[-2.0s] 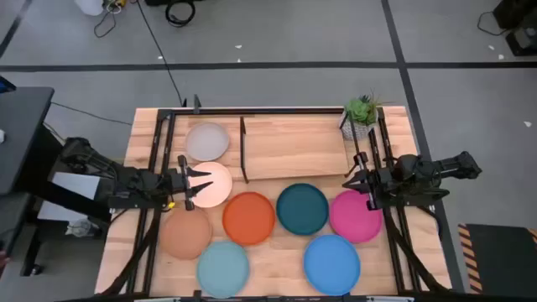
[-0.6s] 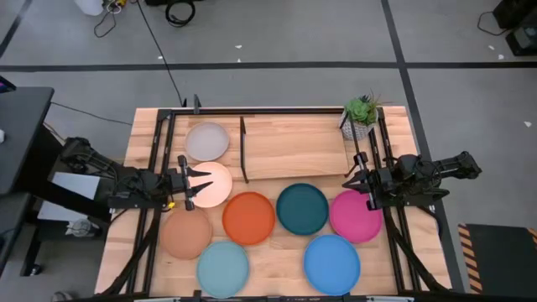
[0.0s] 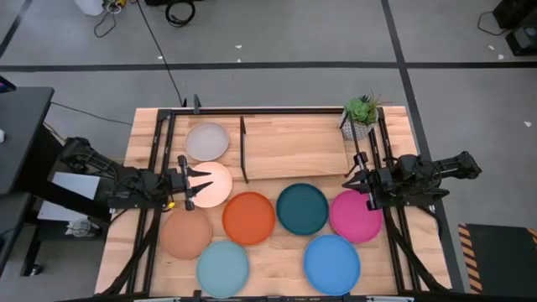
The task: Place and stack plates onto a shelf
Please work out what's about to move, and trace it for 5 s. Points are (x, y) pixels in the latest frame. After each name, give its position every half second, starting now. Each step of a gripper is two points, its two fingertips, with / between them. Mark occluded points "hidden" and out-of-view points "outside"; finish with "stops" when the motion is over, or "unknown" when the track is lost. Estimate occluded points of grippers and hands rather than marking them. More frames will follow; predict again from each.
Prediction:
dark teal plate: (302, 209) (302, 209) (302, 209) (302, 209) (302, 209) (302, 209) (302, 209) (302, 209) (301, 210) (302, 204) (310, 179)
robot's left gripper: (212, 173)/(213, 181) (212, 174)/(213, 180) (211, 172)/(212, 178) (207, 200)/(203, 208) (208, 182)/(207, 190) (206, 180)/(206, 189) (202, 157)/(205, 165) stops
robot's right gripper: (342, 186)/(342, 185) (343, 185)/(342, 185) (347, 181)/(347, 181) (328, 181)/(328, 181) (304, 198)/(304, 195) (293, 216)/(294, 207) (291, 235)/(292, 226) (300, 235)/(301, 229) (302, 237)/(302, 236) (304, 230)/(304, 230) (311, 203)/(311, 202)

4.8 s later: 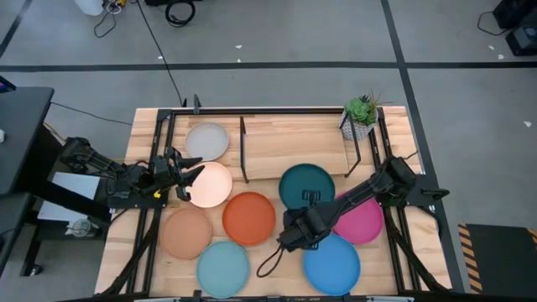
dark teal plate: (306, 189) (315, 165) (321, 150) stops
dark orange plate: (248, 218) (248, 218) (248, 218) (248, 218) (248, 218) (248, 218) (248, 218) (251, 216) (254, 216) (257, 213) (263, 208)
robot's right gripper: (307, 215)/(308, 214) (316, 186)/(316, 185) (318, 172)/(318, 171) (317, 175)/(318, 172) (293, 201)/(293, 194) (280, 229)/(275, 218) (273, 229)/(269, 224) (273, 229)/(271, 227) (274, 233)/(273, 231) (275, 233)/(275, 233) (278, 233)/(278, 232)

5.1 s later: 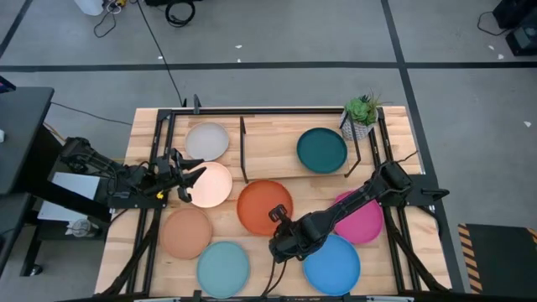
dark orange plate: (264, 207) (280, 189) (295, 170) (314, 153) (321, 149) stops
robot's left gripper: (205, 160)/(207, 167) (205, 160)/(207, 167) (205, 160)/(207, 167) (205, 160)/(207, 167) (205, 160)/(207, 167) (205, 160)/(207, 167) (205, 160)/(207, 167) (205, 160)/(207, 167) (208, 167)/(210, 174) (218, 194)/(218, 201) (222, 195)/(224, 202)
robot's right gripper: (282, 230)/(282, 230) (293, 213)/(293, 213) (304, 196)/(304, 196) (317, 176)/(317, 176) (319, 173)/(320, 172) (317, 173)/(318, 170) (309, 178)/(310, 173) (296, 191)/(296, 185) (286, 195)/(286, 190) (290, 195)/(290, 190) (295, 198)/(295, 192)

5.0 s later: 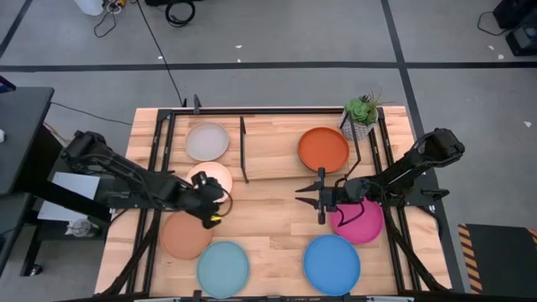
small cream plate: (208, 185) (208, 185) (207, 184) (206, 182) (213, 188) (237, 197) (263, 196) (275, 165) (272, 150) (270, 152) (270, 155)
robot's left gripper: (222, 195)/(224, 202) (221, 196)/(225, 202) (219, 198)/(223, 204) (219, 201)/(220, 202) (225, 206)/(225, 206) (243, 225)/(243, 225) (265, 215)/(265, 215) (276, 186)/(277, 186) (277, 171)/(277, 171) (271, 173)/(271, 174) (269, 177)/(269, 178)
robot's right gripper: (295, 198)/(295, 192) (295, 198)/(295, 193) (295, 199)/(295, 193) (295, 199)/(295, 193) (295, 199)/(295, 193) (295, 199)/(295, 193) (295, 199)/(295, 194) (296, 202)/(296, 196) (298, 208)/(297, 203) stops

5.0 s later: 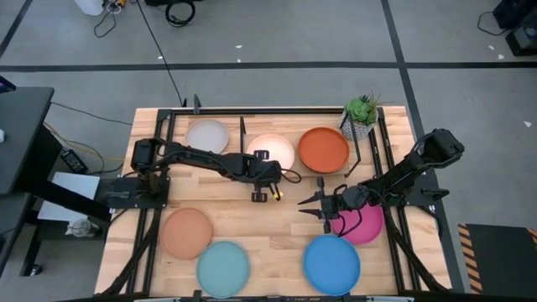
robot's left gripper: (269, 177)/(269, 178) (270, 177)/(270, 181) (279, 168)/(279, 173) (280, 165)/(280, 171) (254, 148)/(255, 153) (226, 135)/(229, 139) (211, 141)/(213, 143) (210, 153)/(214, 156) (211, 152)/(216, 158) (213, 157)/(213, 158) (219, 152)/(219, 152)

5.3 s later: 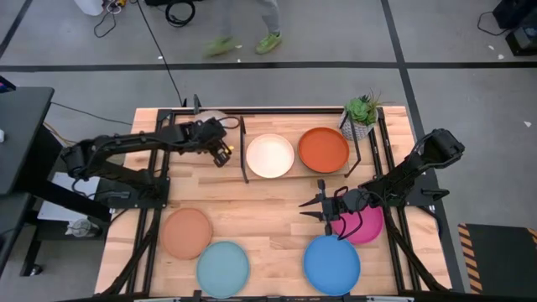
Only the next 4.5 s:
small gray plate: (208, 128) (222, 112) (241, 108) (257, 124) (273, 140) (273, 150) (270, 155) stops
robot's left gripper: (221, 143)/(222, 143) (231, 123)/(231, 123) (252, 129)/(252, 129) (273, 143)/(273, 143) (279, 161)/(279, 161) (279, 170)/(279, 170) (277, 174)/(277, 174) (276, 176)/(276, 177) (277, 173)/(279, 179) (277, 168)/(278, 175)

